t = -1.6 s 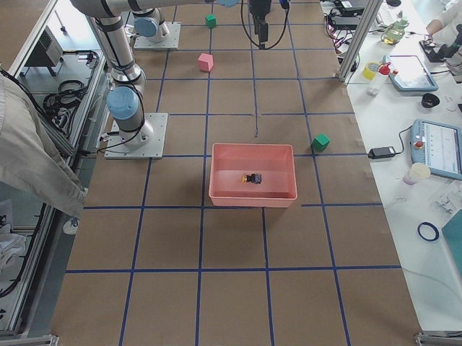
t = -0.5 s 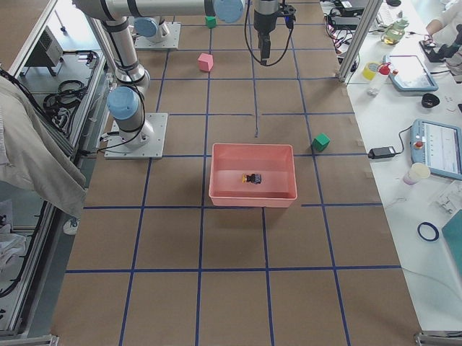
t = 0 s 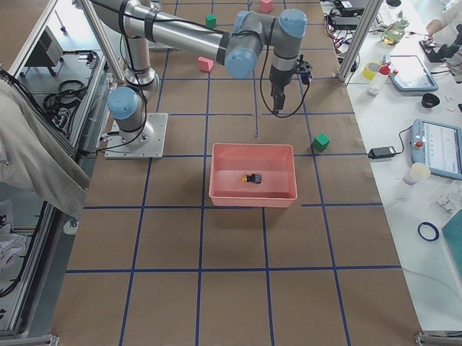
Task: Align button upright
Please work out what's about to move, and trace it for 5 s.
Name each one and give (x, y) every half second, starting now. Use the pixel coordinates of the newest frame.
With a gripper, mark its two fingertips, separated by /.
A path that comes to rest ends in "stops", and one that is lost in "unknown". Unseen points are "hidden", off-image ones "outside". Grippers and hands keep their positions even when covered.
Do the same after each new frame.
robot's right gripper: (273, 96)/(275, 113) (266, 144)/(266, 162) (261, 156)/(260, 175) (260, 157)/(260, 176) (261, 160)/(260, 179) (263, 166)/(262, 184) (264, 165)/(264, 184) (265, 166)/(264, 184) (262, 166)/(261, 184) (257, 166)/(256, 185) (254, 168)/(253, 185)

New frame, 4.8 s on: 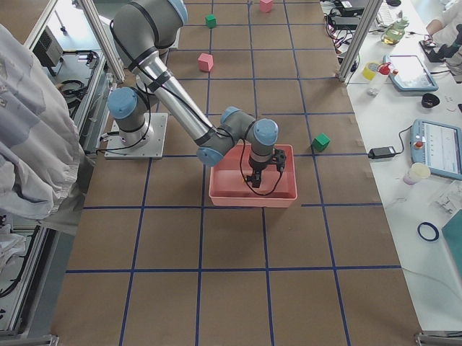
yellow-capped black push button: (252, 178) (253, 176) (254, 175) (260, 153) (269, 114) (270, 93) (265, 83) (260, 72) (255, 71) stops
robot's right gripper: (255, 168)/(254, 185) (253, 171)/(252, 185) (253, 174)/(252, 182) (258, 156)/(258, 165) (272, 114)/(274, 122) (273, 73)/(275, 80) (267, 59)/(267, 65) (261, 64)/(260, 69) (255, 70)/(254, 75) (254, 71)/(253, 76) (255, 62)/(254, 72)

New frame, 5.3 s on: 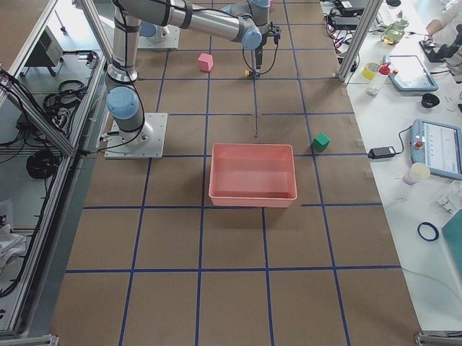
yellow-capped black push button: (253, 74) (253, 74) (253, 74) (253, 74) (253, 74) (253, 74) (253, 73) (254, 72) (255, 71) (253, 64) (251, 56)
robot's left gripper: outside outside outside/(249, 8) (249, 19)/(252, 28) (246, 42)/(247, 51) (247, 57)/(248, 67) (248, 67)/(248, 77) (249, 69)/(249, 79) (251, 72)/(250, 76) (253, 65)/(253, 69) (247, 51)/(249, 55)
robot's right gripper: (258, 56)/(258, 68) (256, 59)/(259, 73) (249, 48)/(253, 63) stops

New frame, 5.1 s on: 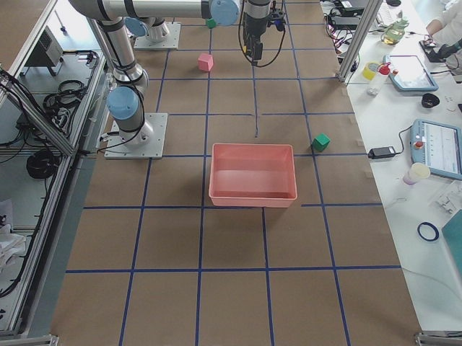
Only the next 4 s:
yellow-capped black push button: (251, 55) (251, 57) (251, 61) (252, 66) (253, 70) stops
robot's left gripper: (246, 51)/(248, 55) (248, 55)/(254, 57) (254, 62)/(260, 64) (252, 67)/(258, 68) (251, 68)/(258, 70) (248, 65)/(261, 69) (251, 47)/(264, 52) (249, 17)/(257, 23) outside

